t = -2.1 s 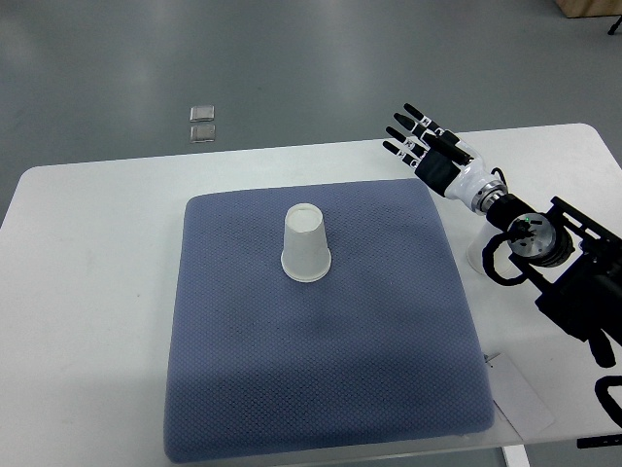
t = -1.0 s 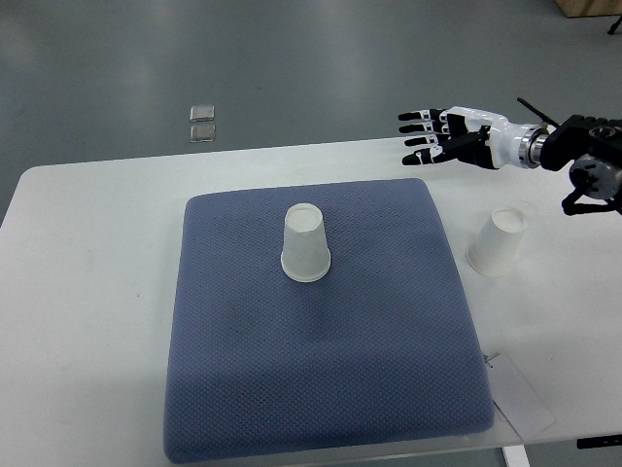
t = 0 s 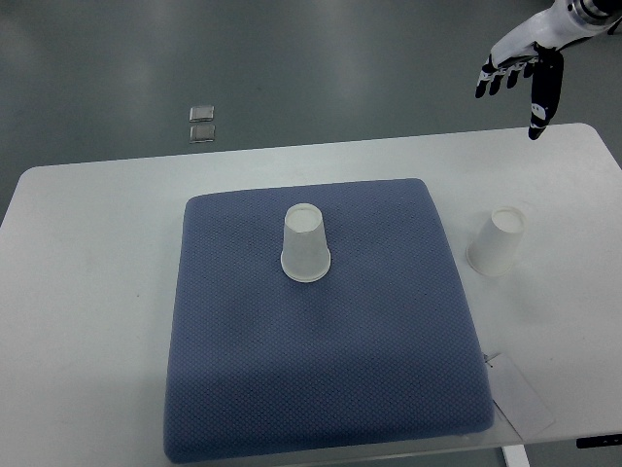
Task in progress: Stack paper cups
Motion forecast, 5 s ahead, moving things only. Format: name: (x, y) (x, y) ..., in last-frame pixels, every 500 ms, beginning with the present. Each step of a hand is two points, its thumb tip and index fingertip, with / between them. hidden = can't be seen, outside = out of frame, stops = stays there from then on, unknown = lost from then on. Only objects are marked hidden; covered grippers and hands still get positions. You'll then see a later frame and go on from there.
white paper cup: (497, 242) (497, 242) (497, 242) (497, 242) (497, 242) (497, 242) (497, 243) (501, 221) (508, 165) (470, 145) (408, 144)
black and white robot hand: (533, 137)/(478, 95) (532, 170)/(479, 131) (528, 196)/(481, 157) (524, 222)/(482, 182) (520, 235)/(484, 197) (517, 240)/(484, 205) (514, 244)/(486, 214) (518, 219)/(492, 194) (530, 160)/(499, 136) (494, 140)/(461, 116) (431, 138)/(397, 114)

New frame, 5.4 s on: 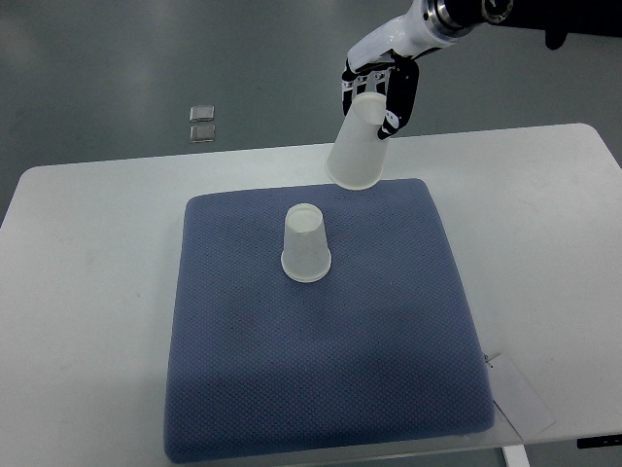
white paper cup: (360, 143) (311, 158) (289, 182) (290, 194) (297, 197) (301, 197) (306, 230) (306, 236) stops
black and white robot hand: (381, 136)/(346, 113) (329, 151)/(291, 129) (304, 175)/(266, 155) (305, 188)/(269, 168) (311, 191)/(276, 172) (315, 192)/(281, 172) (321, 196)/(285, 174) (323, 186)/(289, 163) (338, 153)/(313, 121) (377, 74)/(352, 40) (428, 91)/(411, 64)

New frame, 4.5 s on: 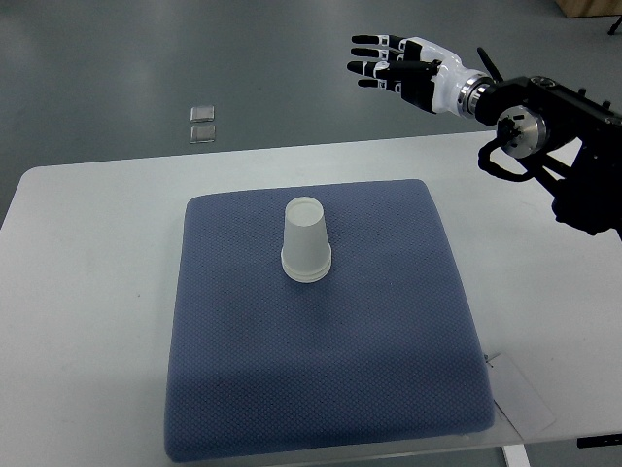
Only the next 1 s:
black and white robot hand: (377, 73)/(353, 39) (428, 92)/(412, 64) (452, 102)/(439, 77)

